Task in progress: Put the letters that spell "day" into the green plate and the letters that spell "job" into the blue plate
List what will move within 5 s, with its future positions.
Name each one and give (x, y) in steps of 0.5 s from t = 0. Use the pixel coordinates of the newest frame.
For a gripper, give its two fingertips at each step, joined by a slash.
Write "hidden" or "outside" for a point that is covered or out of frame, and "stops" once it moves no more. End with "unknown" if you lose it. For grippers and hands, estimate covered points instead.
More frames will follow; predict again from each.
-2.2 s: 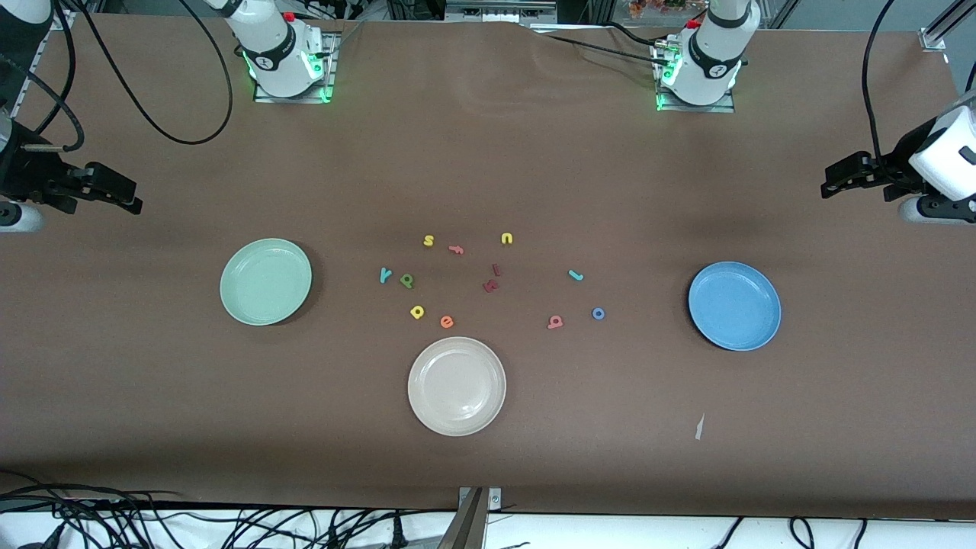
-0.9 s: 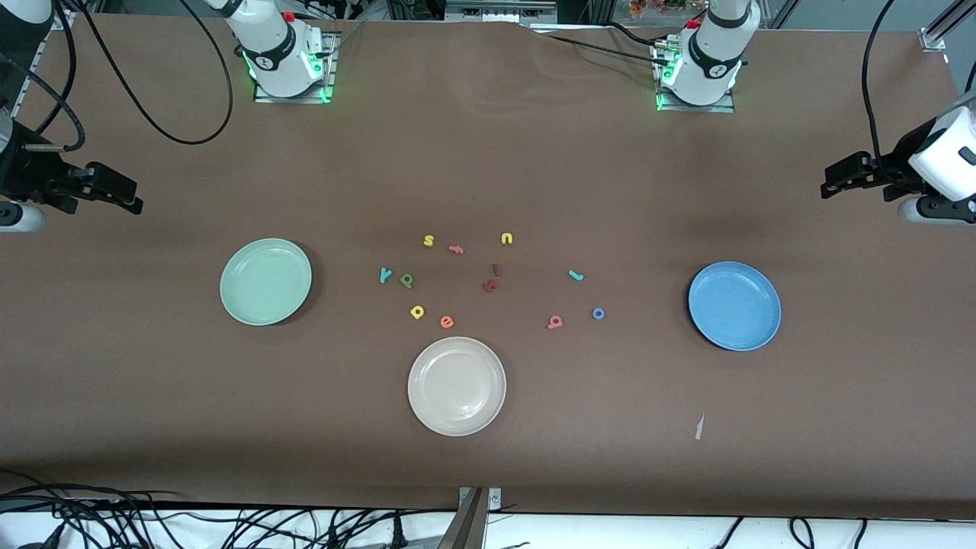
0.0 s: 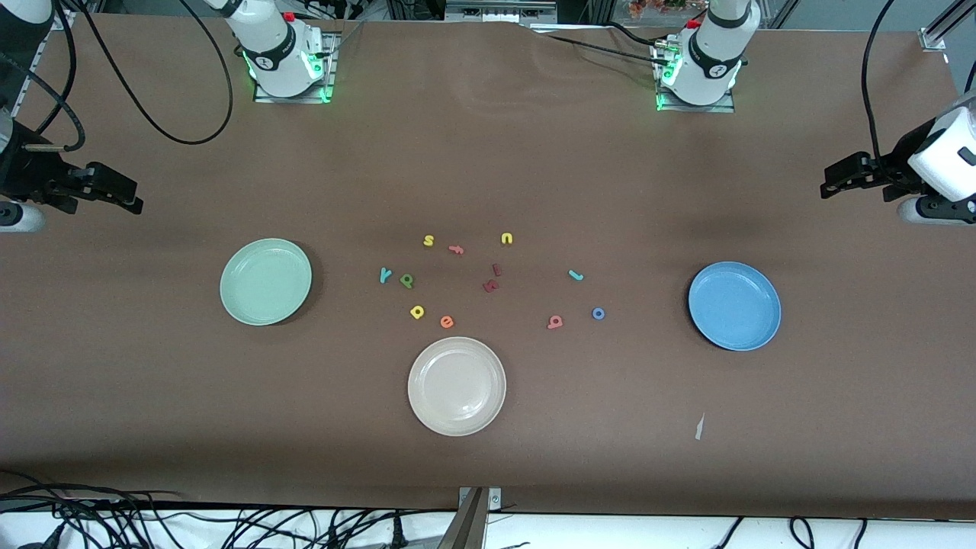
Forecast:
teal letter y: (384, 274) (384, 274) (384, 274) (384, 274) (384, 274) (384, 274) (384, 274) (375, 275) (341, 279) (306, 280) (271, 279)
blue letter o: (598, 313) (598, 313) (598, 313) (598, 313) (598, 313) hidden hidden hidden hidden hidden (717, 288)
robot's left gripper: (824, 192)/(883, 195) (823, 192)/(880, 195) (742, 227)/(792, 235) (644, 271)/(690, 276) (595, 307)/(636, 309) (584, 313)/(619, 314) (587, 312)/(611, 312) (594, 314)/(606, 314) (617, 315)/(629, 316) (711, 293)/(724, 297) (721, 283)/(740, 289)
robot's right gripper: (78, 208)/(138, 209) (127, 220)/(185, 217) (239, 262)/(290, 261) (334, 260)/(376, 273) (362, 251)/(391, 265) (370, 258)/(389, 270) (375, 265)/(394, 277) (381, 271)/(390, 276) (363, 273)/(372, 278) (271, 274)/(282, 278) (257, 272)/(273, 276)

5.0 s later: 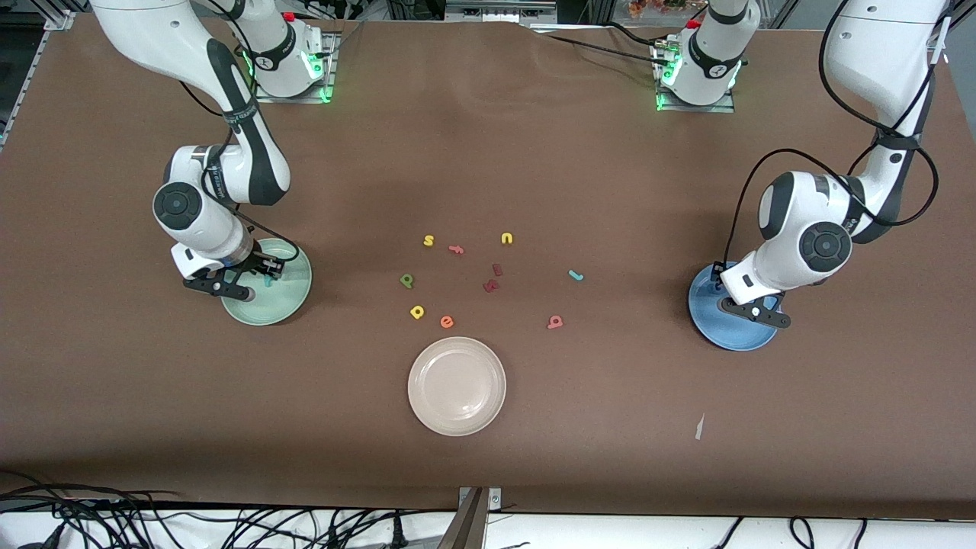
robot's left gripper: (720, 283)/(742, 289) (673, 277)/(714, 278) (612, 274)/(650, 260) (563, 288)/(593, 265) (558, 287)/(579, 268) (562, 284)/(572, 276) (566, 282)/(569, 279) (613, 279)/(617, 277) (698, 286)/(703, 286) (731, 291)/(737, 293) (702, 292)/(734, 297)
robot's right gripper: (256, 272)/(274, 276) (267, 266)/(307, 276) (338, 266)/(374, 283) (380, 275)/(407, 291) (388, 276)/(409, 289) (392, 276)/(413, 289) (396, 277)/(414, 287) (397, 281)/(407, 287) (334, 285)/(346, 290) (282, 281)/(295, 285) (272, 277)/(290, 283)

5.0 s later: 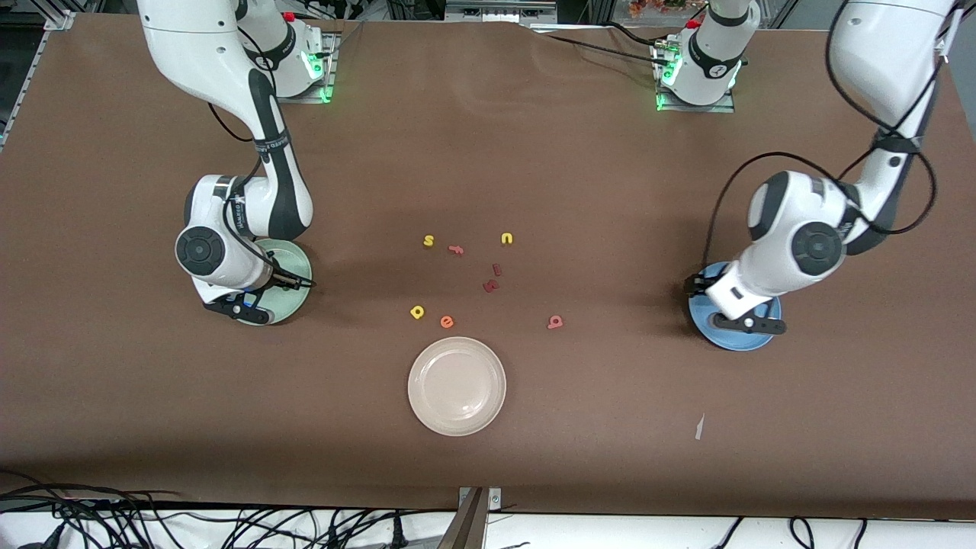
yellow letter a: (416, 311) (416, 311) (416, 311) (416, 311) hidden hidden hidden hidden hidden (360, 313) (286, 295)
red letter b: (555, 322) (555, 322) hidden hidden hidden hidden hidden hidden hidden (737, 293) (737, 293)
robot's left gripper: (694, 293)/(728, 297) (587, 307)/(627, 301) (549, 315)/(586, 306) (542, 321)/(579, 312) (545, 322)/(569, 316) (551, 322)/(563, 319) (573, 325)/(585, 323) (674, 308)/(688, 309) (732, 290)/(746, 292) (757, 279)/(795, 283) (803, 262)/(858, 263)
robot's right gripper: (271, 277)/(291, 283) (304, 278)/(343, 295) (368, 287)/(403, 304) (379, 302)/(419, 306) (384, 307)/(422, 294) (388, 315)/(422, 299) (395, 318)/(420, 305) (407, 315)/(426, 305) (412, 315)/(423, 309) (351, 315)/(363, 311) (266, 289)/(279, 287)

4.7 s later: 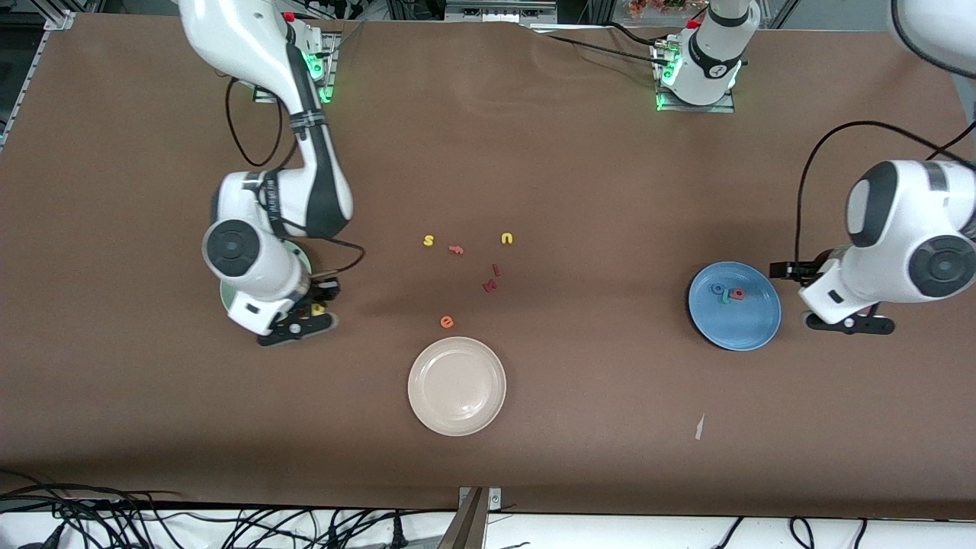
yellow letter a: (317, 308) (256, 282) (247, 274) hidden (247, 273) stops
robot's left gripper: (779, 272)/(829, 275) (823, 247)/(882, 246) (831, 234)/(892, 234) (847, 196)/(909, 199) (836, 194)/(898, 202) (840, 194)/(902, 202) (834, 201)/(895, 211) stops
robot's right gripper: (309, 307)/(322, 303) (243, 276)/(255, 274) (233, 271)/(253, 269) (220, 282)/(263, 275) (181, 283)/(232, 271) (188, 257)/(244, 247) (124, 226)/(182, 218) (70, 190)/(133, 184) stops

